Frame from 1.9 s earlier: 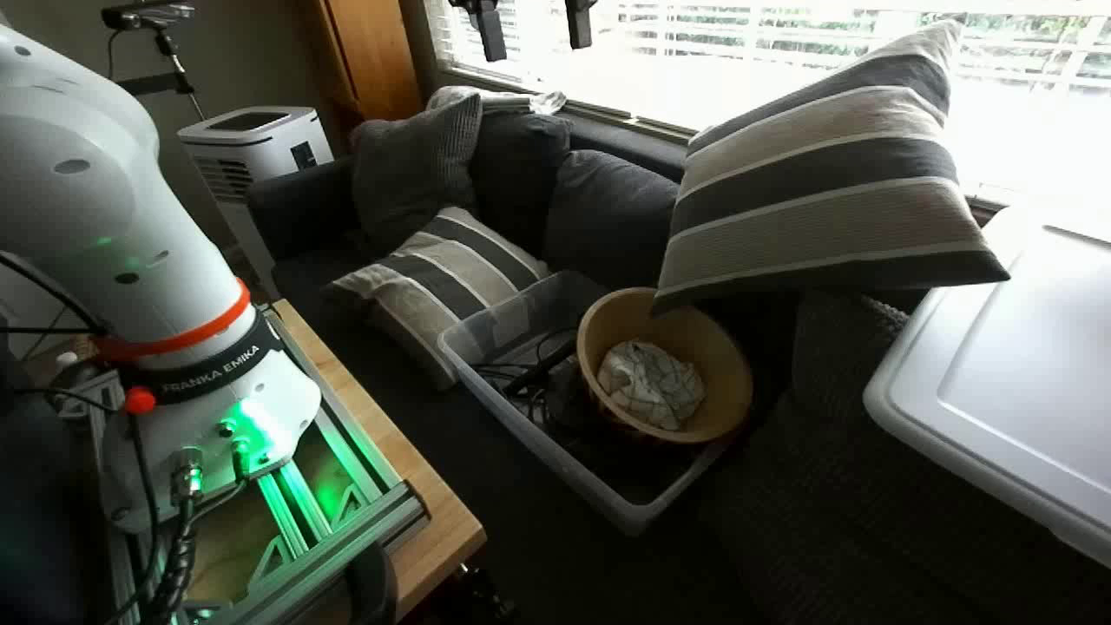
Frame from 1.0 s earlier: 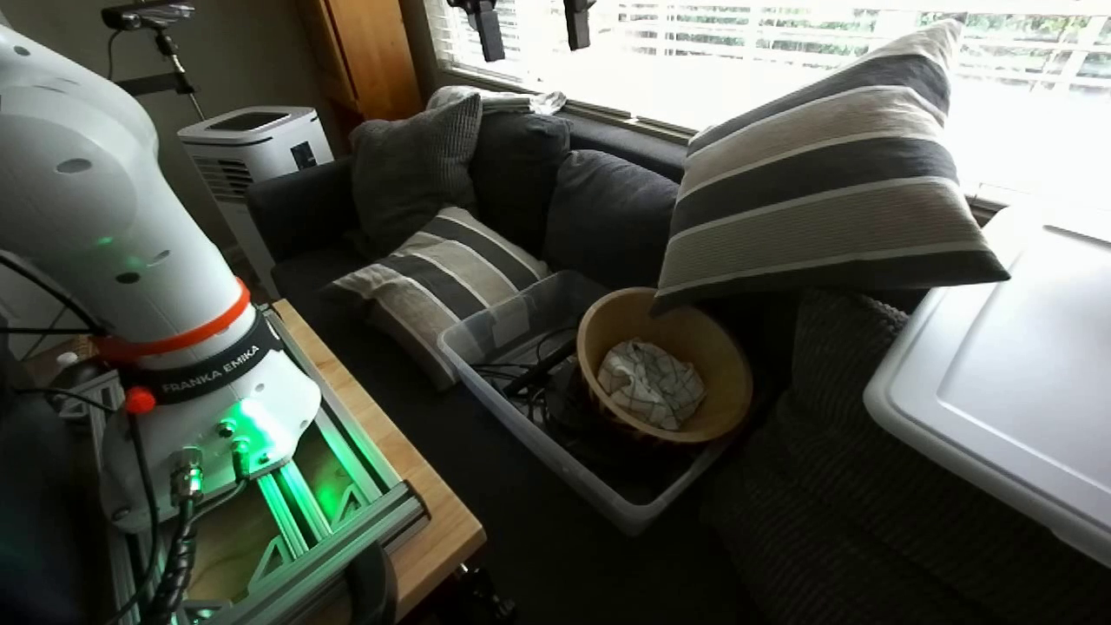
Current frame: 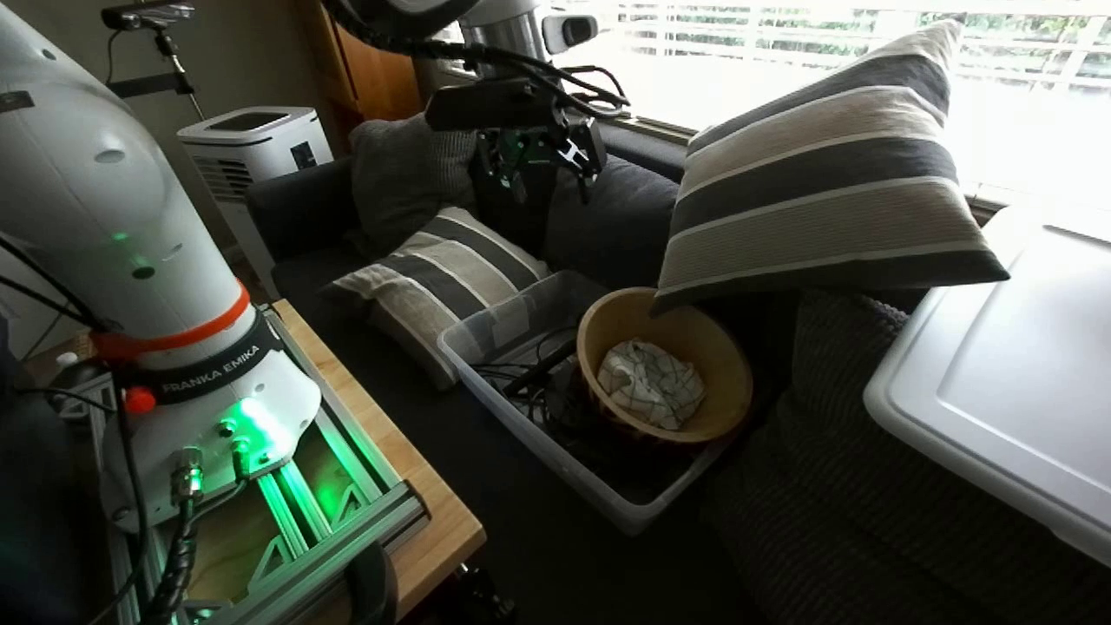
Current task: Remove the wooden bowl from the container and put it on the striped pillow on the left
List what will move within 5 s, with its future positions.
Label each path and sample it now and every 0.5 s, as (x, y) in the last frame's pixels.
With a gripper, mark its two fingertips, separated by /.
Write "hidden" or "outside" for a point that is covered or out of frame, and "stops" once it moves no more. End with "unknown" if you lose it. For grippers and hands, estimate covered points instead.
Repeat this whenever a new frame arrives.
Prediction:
gripper: (586, 202)/(525, 203) (598, 226)/(540, 229) (599, 223)/(541, 226) (578, 261)/(531, 253) (591, 293)/(547, 283) (593, 334)/(551, 323) (596, 339)/(554, 329) (594, 332)/(552, 321) (606, 312)/(564, 299) (612, 323)/(571, 307) (599, 336)/(581, 328)

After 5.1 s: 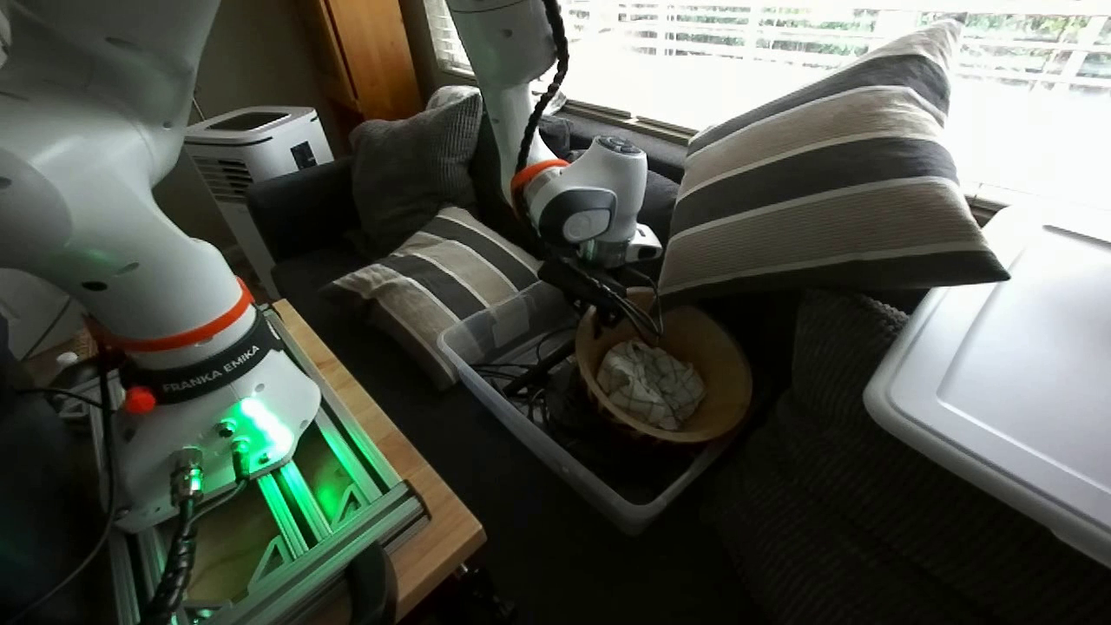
wooden bowl: (663, 370) (663, 371) (665, 371) (667, 375) (675, 377) (665, 392) (646, 400) (621, 362) (592, 310) (555, 270) (530, 254)
white checked cloth: (649, 384) (649, 384) (649, 384) (654, 387) (665, 391) (659, 410) (639, 419) (617, 379) (592, 324) (557, 282) (531, 264)
gripper: (598, 335)/(583, 329) (598, 334)/(586, 328) (598, 332)/(587, 326) (600, 327)/(589, 324) (603, 331)/(592, 332) (591, 347)/(582, 347) (580, 348)/(571, 348) (552, 325)/(542, 327) (523, 286)/(513, 290) (490, 262)/(480, 268) (465, 250)/(456, 257)

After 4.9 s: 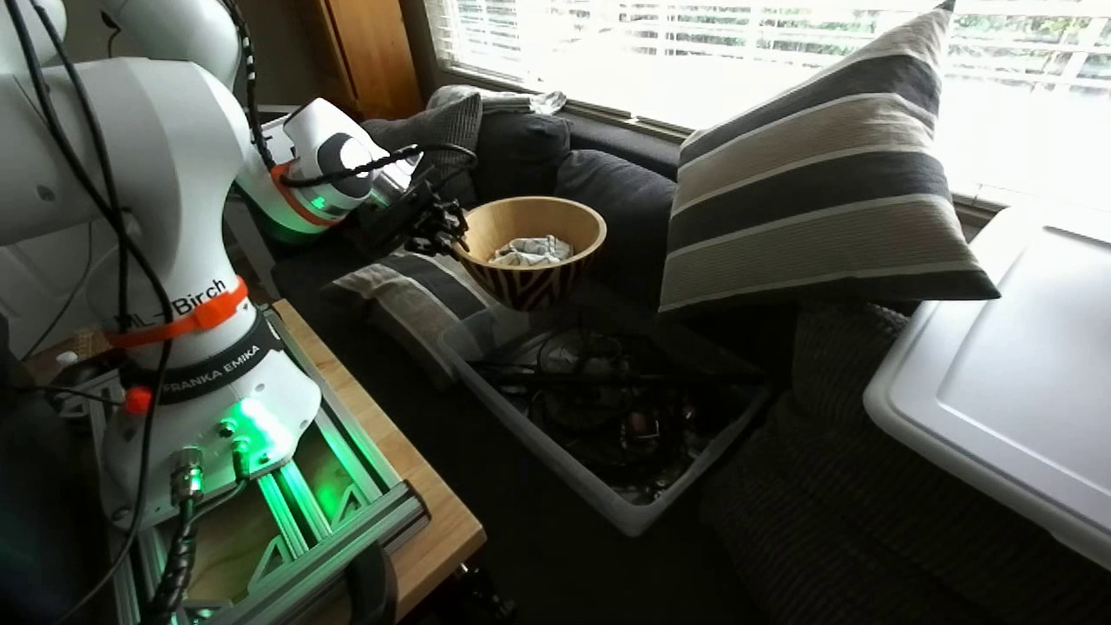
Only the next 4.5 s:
wooden bowl: (530, 254) (527, 254) (490, 240) (461, 201) (456, 191) (460, 206) (473, 219) stops
white checked cloth: (531, 264) (529, 264) (495, 246) (467, 209) (460, 198) (463, 212) (472, 224) stops
gripper: (465, 250)/(457, 257) (465, 253)/(456, 260) (430, 241)/(422, 249) (405, 204)/(399, 214) (412, 192)/(407, 202) (416, 215)/(411, 223) (424, 206)/(416, 220) (421, 163)/(398, 190) (434, 149)/(397, 170) (446, 142)/(402, 158)

